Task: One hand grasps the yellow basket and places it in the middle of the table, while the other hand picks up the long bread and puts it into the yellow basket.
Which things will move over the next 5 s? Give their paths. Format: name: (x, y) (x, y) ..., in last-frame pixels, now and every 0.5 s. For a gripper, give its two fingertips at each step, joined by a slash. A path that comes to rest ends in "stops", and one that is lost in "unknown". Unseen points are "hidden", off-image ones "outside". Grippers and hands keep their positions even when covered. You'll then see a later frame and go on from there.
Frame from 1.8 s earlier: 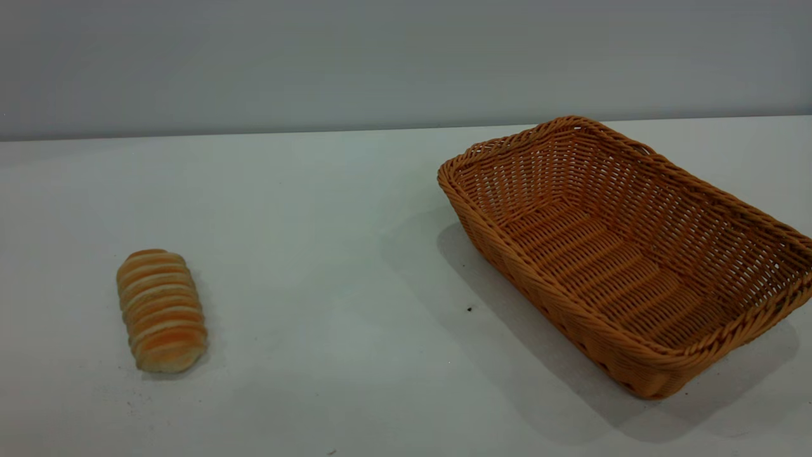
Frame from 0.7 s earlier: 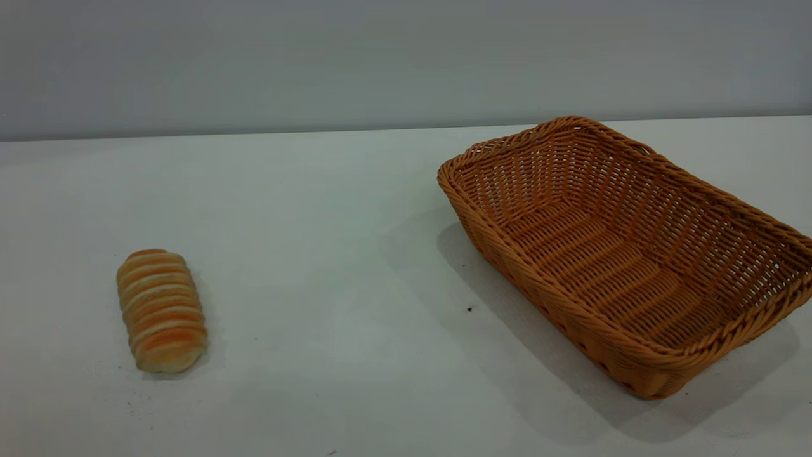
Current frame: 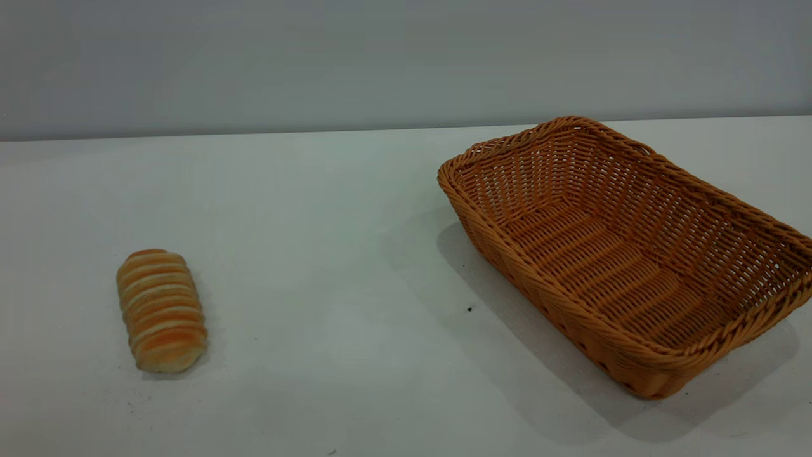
woven wicker basket: (628, 254) (628, 254) (628, 254) (628, 254) (628, 254) (628, 254) (628, 254) (612, 255) (531, 258) (450, 261) (422, 268)
robot's right gripper: outside outside outside outside (777, 199)/outside (755, 257)/outside (727, 301)/(799, 331) (725, 331)/(750, 344) (701, 276)/(706, 278) (588, 252)/(593, 253) (553, 233)/(590, 238)

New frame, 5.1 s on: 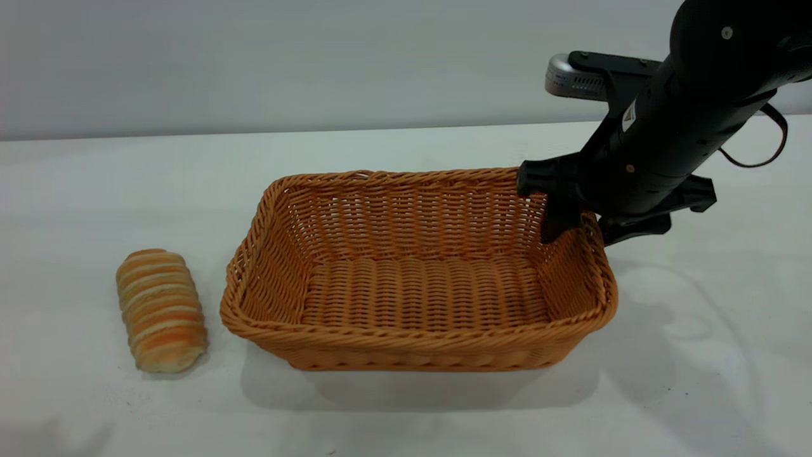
long ridged bread: (162, 311) (162, 311) (162, 311) (162, 311) (162, 311) (164, 310) (197, 233) (235, 145) (348, 188) (366, 224) (367, 231)
robot's left gripper: outside outside (42, 175)/(100, 152) (110, 259)/(162, 238) (142, 301)/(190, 282) (161, 319)/(188, 309) (168, 274)/(174, 272) (222, 135)/(228, 133) (358, 180)/(365, 179) (347, 211)/(393, 207) (330, 58)/(377, 64)
robot's right gripper: (549, 232)/(593, 236) (579, 178)/(638, 157) (643, 89)/(709, 65) (624, 1)/outside outside outside outside outside outside outside outside

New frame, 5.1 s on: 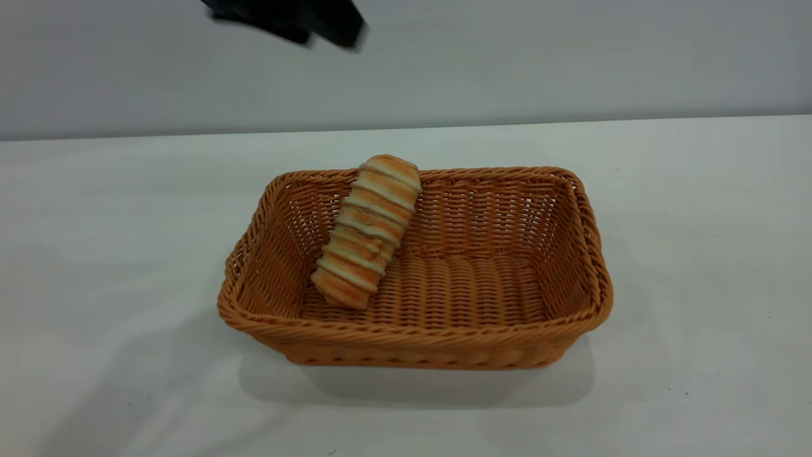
robot's left gripper: (305, 31)/(353, 33) outside outside outside outside outside outside outside outside outside outside

